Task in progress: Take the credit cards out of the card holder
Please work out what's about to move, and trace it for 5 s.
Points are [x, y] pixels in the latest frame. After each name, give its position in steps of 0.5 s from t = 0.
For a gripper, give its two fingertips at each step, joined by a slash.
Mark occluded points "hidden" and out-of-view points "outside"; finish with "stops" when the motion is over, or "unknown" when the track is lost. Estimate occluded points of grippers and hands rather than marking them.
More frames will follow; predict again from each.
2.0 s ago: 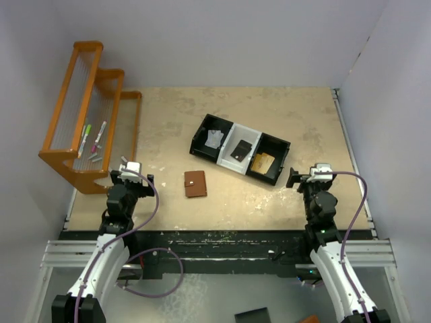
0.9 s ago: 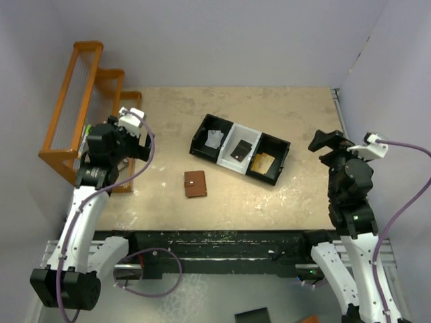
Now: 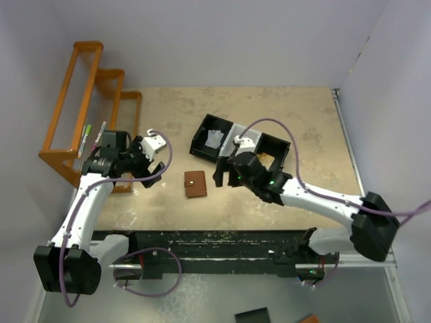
robot's left gripper: [147, 160]/[161, 178] [146, 162]/[159, 181] [147, 163]/[159, 182] [154, 164]/[163, 185] [165, 165]/[172, 186] [172, 166]/[178, 185] [182, 157]/[189, 171] [187, 170]/[190, 179] [189, 175]/[189, 175] [190, 175]/[190, 175] [193, 173]/[193, 173]
robot's right gripper: [214, 175]/[236, 172] [195, 186]/[211, 184] [192, 188]/[202, 187] [201, 188]/[202, 188] [192, 182]/[206, 181] [199, 182]/[217, 180] [200, 193]/[219, 188] [203, 199]/[222, 195] [205, 201]/[224, 198] [200, 202]/[217, 199] [203, 187]/[216, 181]

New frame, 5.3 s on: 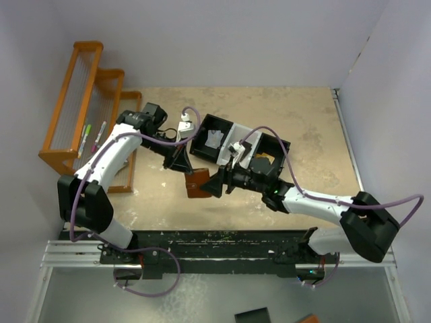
brown leather card holder: [198, 183] [202, 173] [198, 167] [190, 166] [186, 166] [182, 166] [177, 168] [182, 173] [194, 176] [197, 177] [197, 180]
robot's left gripper: [194, 173]/[194, 173] [194, 167]/[193, 174] [178, 149]/[189, 167] [176, 153]/[185, 168] [178, 163]/[181, 166] [177, 165]/[177, 165] [167, 156]/[167, 156] [168, 156]/[168, 156] [182, 161]/[192, 180] [184, 175]/[185, 178] [184, 175]/[185, 178]
robot's right gripper: [200, 186]/[209, 178] [199, 183]/[199, 182] [195, 157]/[196, 157] [189, 163]/[190, 163] [184, 164]/[185, 164] [181, 164]/[183, 164] [172, 168]/[173, 168] [184, 184]/[185, 184] [195, 173]/[196, 172] [199, 175]/[200, 174] [199, 177]/[200, 177]

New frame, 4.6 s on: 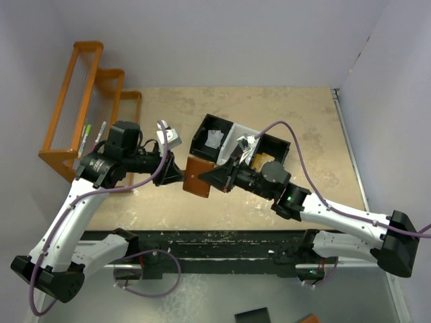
brown leather card holder: [198, 177] [197, 181] [196, 183] [193, 188] [192, 190] [192, 180] [191, 185] [191, 193] [192, 198] [184, 200] [188, 199]
robot's left gripper: [184, 175]/[185, 178] [184, 175]/[185, 177] [187, 178]/[188, 180] [181, 170]/[182, 172] [182, 175]/[183, 176] [180, 172]/[181, 174] [182, 179]/[183, 180] [183, 184]/[183, 186] [184, 189]/[184, 191] [184, 187]/[184, 189] [177, 165]/[180, 193]
robot's right gripper: [199, 175]/[200, 175] [199, 178]/[200, 177] [197, 182]/[199, 179] [203, 178]/[214, 172] [202, 191]/[214, 174] [184, 195]/[199, 175] [196, 188]/[209, 165] [199, 190]/[209, 164] [191, 195]/[192, 170] [189, 192]/[189, 192] [206, 187]/[206, 187]

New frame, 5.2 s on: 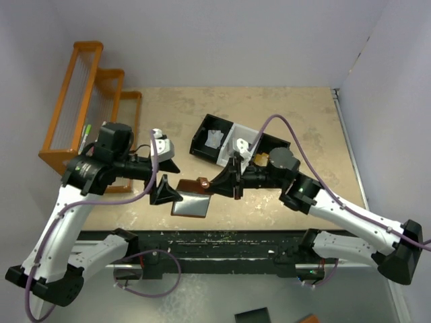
brown leather card holder: [192, 198] [188, 191] [193, 176] [192, 172] [192, 173] [192, 174] [192, 175] [191, 175] [192, 172] [192, 167] [191, 172]
robot's left gripper: [181, 172]/[183, 198] [188, 186]/[188, 186] [191, 173]/[191, 173] [190, 169]/[190, 169] stops
robot's right gripper: [204, 188]/[204, 188] [196, 182]/[196, 182] [205, 201]/[205, 184] [206, 195]/[206, 179] [206, 187]/[206, 172] [203, 184]/[204, 171] [210, 194]/[208, 178] [207, 195]/[207, 179] [208, 190]/[209, 175] [204, 174]/[206, 168] [199, 167]/[200, 167]

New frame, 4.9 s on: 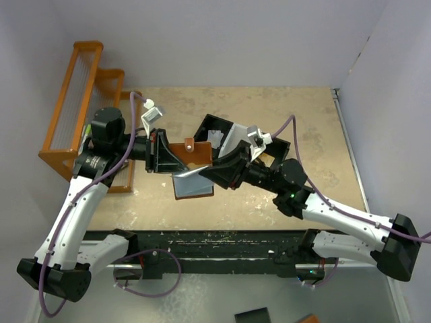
brown leather card holder: [192, 170] [190, 175] [195, 177] [189, 182] [192, 186] [198, 179] [202, 170] [205, 164] stops
robot's left gripper: [190, 169]/[190, 169] [188, 161]/[189, 170] [170, 145]/[175, 171] [172, 163]/[174, 184] [176, 182]/[176, 182] [185, 171]/[185, 171] [186, 162]/[186, 162] stops
robot's right gripper: [200, 170]/[201, 165] [197, 169]/[197, 169] [201, 172]/[201, 172] [193, 176]/[193, 176] [189, 182]/[190, 181] [194, 183]/[196, 178] [216, 196]/[215, 187] [217, 178]/[218, 175] [222, 170]/[223, 167] [221, 170]/[221, 169] [218, 163]/[220, 161]

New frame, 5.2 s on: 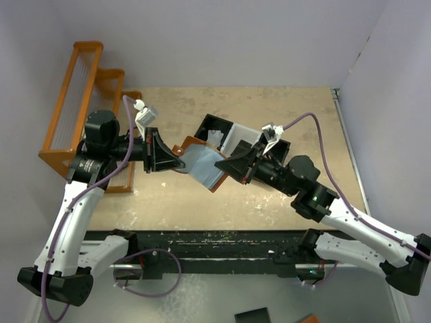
brown leather card holder: [203, 164] [197, 164] [190, 167] [190, 169] [192, 170] [190, 167] [190, 164] [194, 164] [199, 167] [199, 168] [200, 173]
robot's left gripper: [186, 163]/[186, 163] [184, 153]/[193, 172] [184, 161]/[193, 180] [186, 166]/[191, 175] [187, 169]/[192, 175] [185, 165]/[188, 169] [186, 165]/[189, 169] [184, 163]/[187, 167] [170, 150]/[180, 158] [172, 152]/[184, 167] [174, 156]/[186, 172]
robot's right gripper: [217, 162]/[217, 161] [212, 161]/[213, 161] [195, 162]/[196, 162] [195, 164]/[196, 164] [196, 172]/[199, 172] [201, 173]/[202, 173] [200, 168]/[201, 168] [208, 168]/[208, 168] [217, 172]/[217, 172] [207, 161]/[207, 161] [209, 173]/[209, 173]

